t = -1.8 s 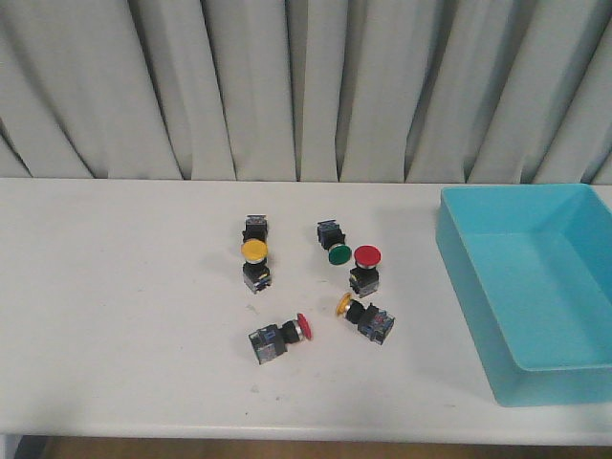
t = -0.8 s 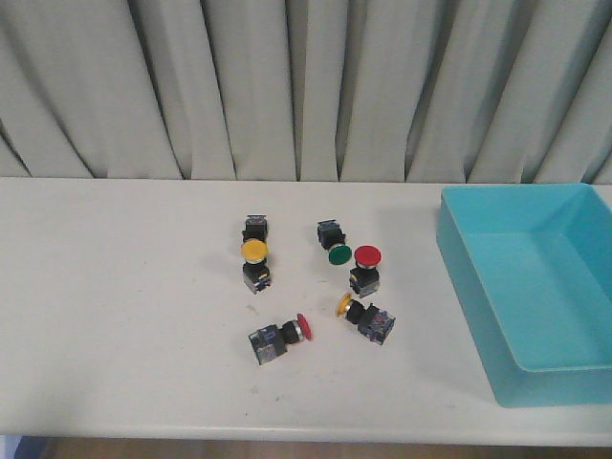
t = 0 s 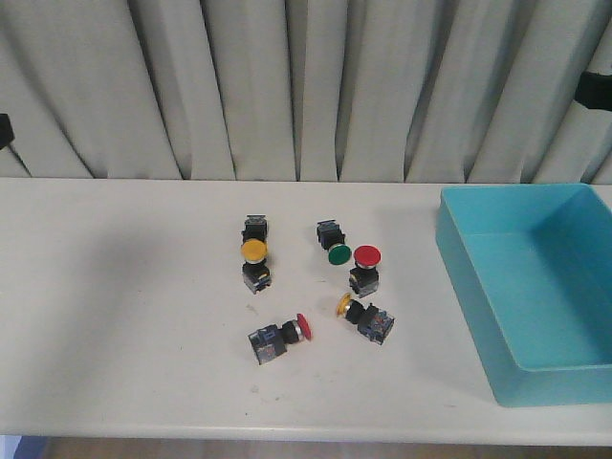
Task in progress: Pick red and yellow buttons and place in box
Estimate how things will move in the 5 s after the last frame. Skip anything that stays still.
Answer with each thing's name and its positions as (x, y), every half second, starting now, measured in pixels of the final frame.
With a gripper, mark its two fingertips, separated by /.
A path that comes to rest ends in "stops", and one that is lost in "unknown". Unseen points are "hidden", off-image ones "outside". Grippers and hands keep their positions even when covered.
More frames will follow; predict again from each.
red mushroom push button: (365, 271) (365, 271) (365, 271) (365, 271) (365, 271) (365, 271) (365, 271) (365, 270) (366, 250) (376, 210) (396, 187)
robot's left gripper: outside (86, 82)/(119, 89) (209, 140)/(251, 150) (247, 220)/(282, 231) (302, 201)/(337, 218) (357, 211)/(394, 223) (361, 241)/(396, 254) (360, 255)/(391, 267) (366, 255)/(385, 262) (360, 156)/(385, 161) (386, 151)/(416, 153)
robot's right gripper: outside (574, 104)/outside (534, 151)/(596, 144) (532, 161)/(590, 155) (531, 164)/(589, 157) (530, 167)/(587, 161) (528, 167)/(584, 162) (527, 168)/(584, 163) (526, 175)/(582, 168) (422, 251)/(462, 215) (387, 244)/(431, 208)

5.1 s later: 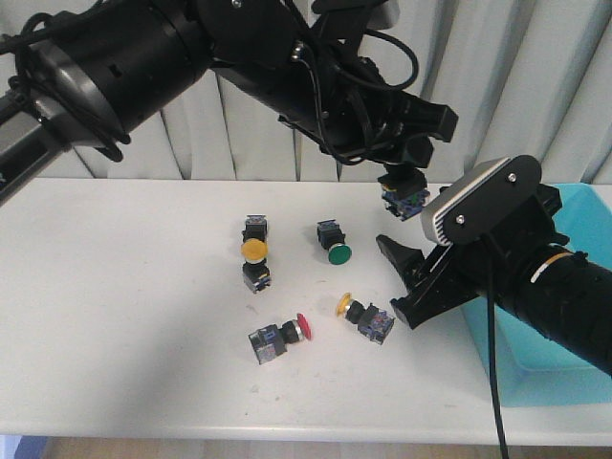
red mushroom push button: (400, 183) (408, 186) (416, 190) (424, 194) hidden hidden (536, 213) (501, 264) (492, 275) stops
robot's left gripper: (396, 155)/(427, 157) (419, 169)/(452, 170) (422, 172)/(454, 176) (429, 161)/(475, 179) outside/(265, 11) (108, 50)/(137, 77) (133, 97)/(159, 120) (133, 97)/(159, 120) (136, 74)/(163, 96) (194, 36)/(253, 70) (227, 128)/(279, 150)
robot's right gripper: (388, 240)/(433, 205) (398, 219)/(434, 197) (403, 214)/(431, 198) (403, 218)/(431, 202) (487, 113)/(524, 104) (586, 98)/outside (515, 236)/(541, 237) (493, 275)/(521, 277) (514, 184)/(558, 182) outside outside

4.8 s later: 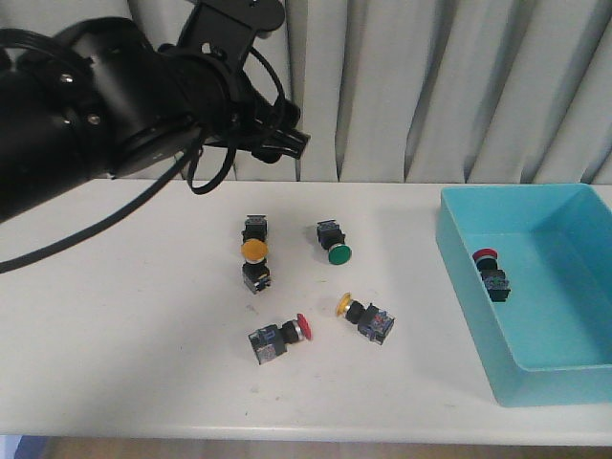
yellow mushroom push button: (255, 266) (255, 266) (255, 266) (255, 265) (254, 263) (241, 217) (283, 205) (332, 221) (378, 238) hidden hidden
robot's left gripper: (214, 97)/(271, 123) (240, 175)/(286, 189) (229, 227)/(271, 233) (240, 250)/(280, 257) (255, 261)/(277, 264) (234, 206)/(258, 207) (264, 187)/(290, 179) (324, 203)/(350, 190) (358, 229)/(387, 219) (366, 229)/(394, 225) (358, 235)/(397, 248)
robot's right gripper: outside (584, 112)/outside (549, 145)/(610, 129) (549, 145)/(610, 130) (548, 145)/(609, 130) (473, 196)/(523, 170) (343, 280)/(374, 237) (338, 276)/(370, 236) (357, 259)/(388, 225) (364, 251)/(386, 228) (419, 219)/(446, 203)

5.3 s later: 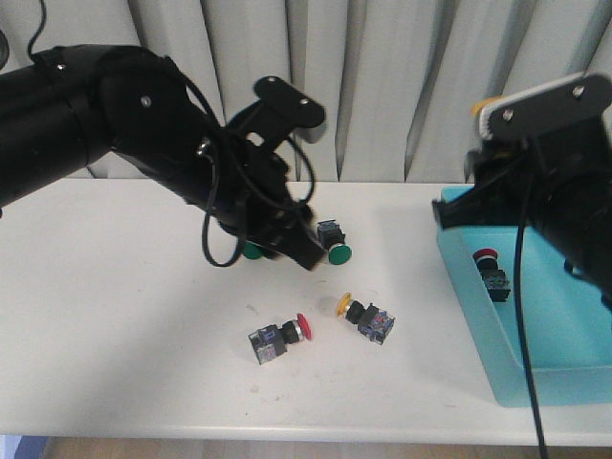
yellow mushroom push button: (497, 146) hidden (566, 248) (543, 271) (534, 281) stops
robot's left gripper: (279, 224)/(301, 243) (194, 165)/(194, 165) (193, 162)/(193, 162) (193, 162)/(193, 162) (193, 162)/(193, 162) (190, 155)/(190, 155) (179, 134)/(179, 134) (174, 132)/(174, 132) (162, 130)/(162, 130) (43, 155)/(43, 155) outside
robot's right gripper: (475, 156)/(510, 145) outside (545, 260)/(572, 261) (526, 267)/(558, 269) (534, 186)/(580, 188) outside outside stops

